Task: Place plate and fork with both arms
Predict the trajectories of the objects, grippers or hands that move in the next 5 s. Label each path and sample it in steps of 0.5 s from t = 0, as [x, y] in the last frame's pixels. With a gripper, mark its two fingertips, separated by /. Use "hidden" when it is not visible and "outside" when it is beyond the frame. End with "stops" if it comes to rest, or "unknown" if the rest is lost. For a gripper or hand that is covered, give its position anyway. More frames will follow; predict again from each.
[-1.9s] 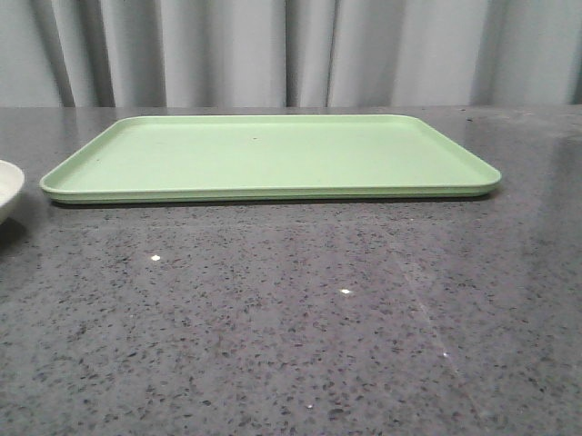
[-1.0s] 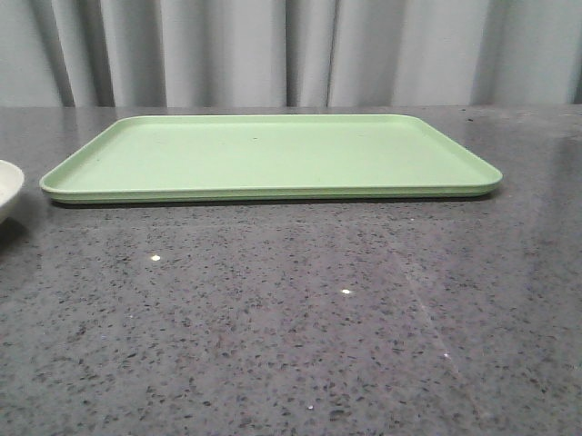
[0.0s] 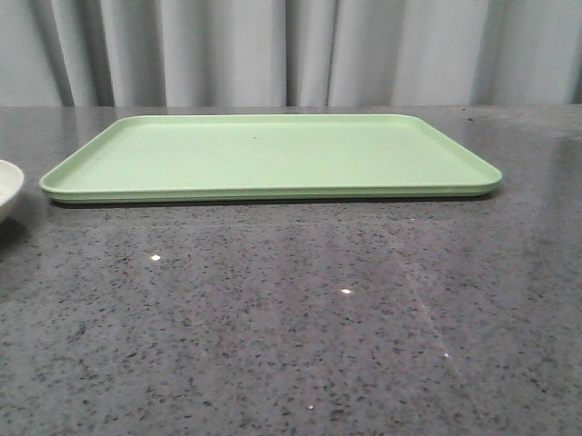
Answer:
pale pink plate: [9, 189] [9, 189] [9, 189] [9, 189] [9, 189] [9, 188] [8, 188] [9, 189] [4, 187] [25, 96] [98, 71]
yellow plastic fork: hidden hidden hidden hidden hidden hidden hidden hidden hidden [18, 45] [95, 66]

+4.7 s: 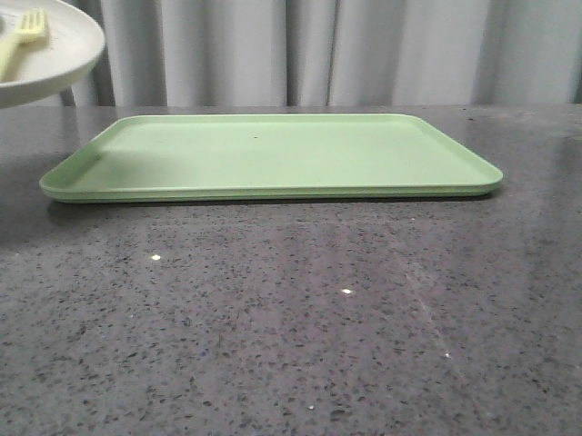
pale pink plate: [36, 51] [138, 85] [241, 119] [260, 137] [262, 144] stops
yellow plastic fork: [18, 45] [147, 81] [275, 117] [299, 135] [298, 141] stops
light blue plastic spoon: hidden hidden [260, 124] [260, 135] [261, 140] stops
robot's left gripper: outside [59, 56]/[61, 55] [169, 114]/[171, 113] [173, 141]/[175, 140] [161, 134]/[180, 123] [87, 37]/[111, 26] outside outside stops
robot's right gripper: outside outside outside outside outside outside outside outside [334, 33]/[386, 38] [297, 113]/[344, 116] [290, 137]/[337, 140]

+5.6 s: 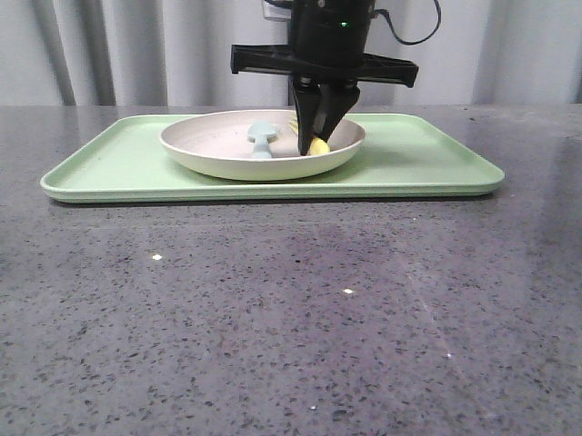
yellow plastic fork: [310, 138] [346, 95] [383, 80] [407, 118] [401, 152] stops
robot's right gripper: [308, 146]/[316, 146] [311, 125]/[320, 126] [384, 71]/[392, 72] [406, 116]/[414, 116] [398, 120]/[422, 120] [409, 87]/[435, 87] [485, 25]/[517, 28] outside outside stops

